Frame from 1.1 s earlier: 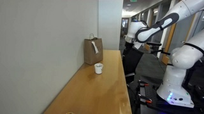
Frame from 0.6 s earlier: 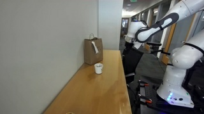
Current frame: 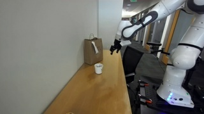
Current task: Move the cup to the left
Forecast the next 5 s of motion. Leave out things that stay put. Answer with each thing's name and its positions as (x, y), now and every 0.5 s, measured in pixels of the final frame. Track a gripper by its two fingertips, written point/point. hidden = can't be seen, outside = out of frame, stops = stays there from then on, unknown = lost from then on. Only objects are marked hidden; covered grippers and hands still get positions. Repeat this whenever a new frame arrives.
white mug: (99, 68) (99, 68) (99, 68) (99, 68) (98, 68) (98, 68) (99, 70) (101, 73) (103, 75) (103, 77) (104, 79)
gripper: (117, 53)/(112, 54) (105, 56)/(99, 57) (101, 61)/(94, 62) (99, 63)/(92, 63) (98, 66)/(91, 67) (95, 68)/(92, 68) (94, 69)/(93, 69) (94, 71)/(93, 71) (100, 76)/(99, 77) (105, 81)/(104, 82) (103, 80)/(103, 81)

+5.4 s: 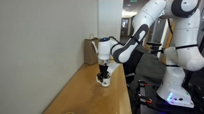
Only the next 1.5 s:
gripper: (105, 78)/(101, 82) (106, 72)/(100, 78) (109, 64)/(105, 69) (110, 58)/(108, 62)

